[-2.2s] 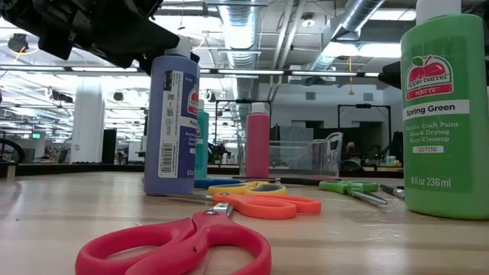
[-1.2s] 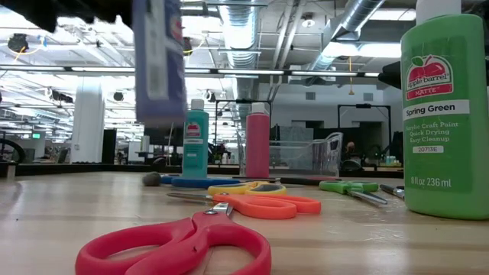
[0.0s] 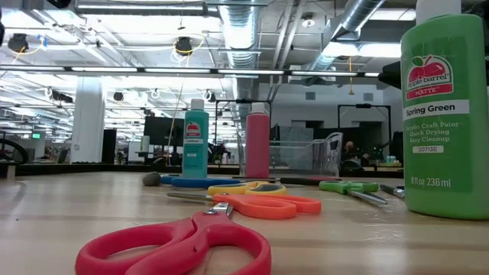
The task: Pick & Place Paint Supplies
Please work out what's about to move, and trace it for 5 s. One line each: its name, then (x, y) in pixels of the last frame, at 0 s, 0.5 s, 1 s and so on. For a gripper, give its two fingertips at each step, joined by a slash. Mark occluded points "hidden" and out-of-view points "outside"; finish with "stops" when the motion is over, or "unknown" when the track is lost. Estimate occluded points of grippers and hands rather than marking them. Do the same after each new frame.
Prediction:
robot's left gripper: outside outside outside outside outside outside outside outside outside outside (181, 27)/(189, 15)

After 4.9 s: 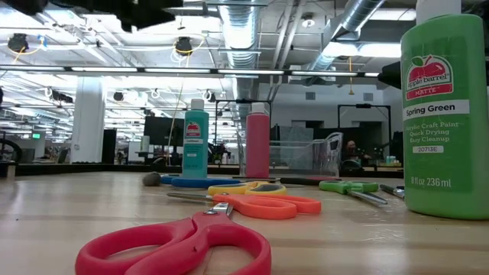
teal paint bottle: (196, 142) (196, 142) (196, 142) (196, 142) (196, 142) (196, 142) (198, 141) (201, 122) (156, 61) (64, 38) (12, 32)
robot's left gripper: (175, 16)/(182, 4) (208, 58)/(215, 49) (204, 88)/(213, 82) (196, 102)/(205, 98) (196, 101)/(203, 99) (199, 110)/(204, 107) (201, 105)/(204, 103) (203, 88)/(205, 84) (167, 17)/(162, 8) outside outside

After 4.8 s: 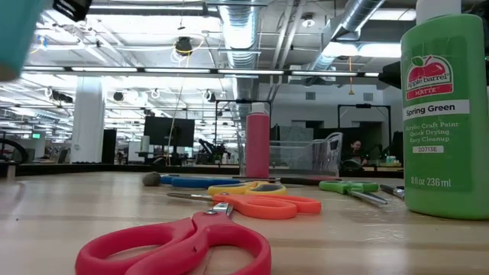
robot's right gripper: (383, 71)/(379, 77) (382, 71)/(378, 77) (382, 71)/(378, 77) (382, 71)/(378, 77) (382, 71)/(378, 77) (382, 71)/(378, 77) (382, 71)/(378, 77) (375, 52)/(370, 62) (348, 13)/(341, 27) (371, 27)/(349, 50) outside/(378, 2)

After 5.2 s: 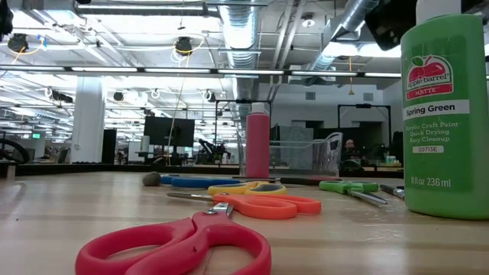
green paint bottle: (445, 110) (455, 107) (443, 110) (443, 110) (443, 110) (435, 108) (434, 108) (309, 53) (192, 67) (130, 98) (111, 112)
robot's right gripper: outside/(378, 22) outside/(399, 17) outside/(382, 19) outside/(390, 26) outside/(392, 31) (423, 20)/(374, 50) (405, 24)/(381, 39) outside/(287, 3) outside/(175, 8) (107, 40)/(108, 49) (108, 37)/(109, 52)

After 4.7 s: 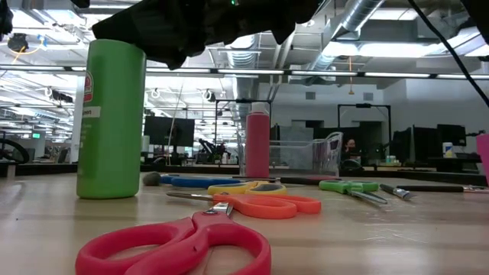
green paint bottle: (112, 112) (113, 113) (122, 114) (122, 114) (122, 114) (123, 114) (127, 115) (130, 101) (124, 44) (75, 37) hidden
robot's left gripper: outside outside outside outside (162, 27)/outside (163, 48)/(137, 21) (160, 53)/(143, 36) (158, 49)/(148, 41) (140, 1)/outside outside outside
robot's right gripper: (107, 39)/(108, 48) (116, 26)/(114, 44) outside outside outside/(360, 12) (378, 21)/(364, 36) (378, 21)/(364, 36) (378, 21)/(364, 36) (378, 22)/(364, 37) (378, 23)/(365, 38) (379, 26)/(366, 42)

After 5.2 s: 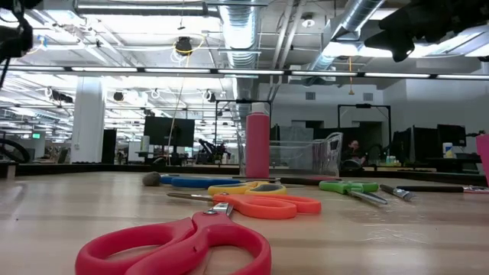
robot's left gripper: outside outside outside outside outside outside outside outside outside (241, 25)/(241, 15) (258, 53)/(260, 46)
robot's right gripper: (379, 26)/(366, 42) (378, 27)/(366, 44) (378, 28)/(366, 45) (379, 28)/(366, 45) (379, 28)/(366, 45) (380, 33)/(367, 48) (378, 27)/(365, 43) (396, 22)/(390, 30) (380, 68)/(380, 68) stops

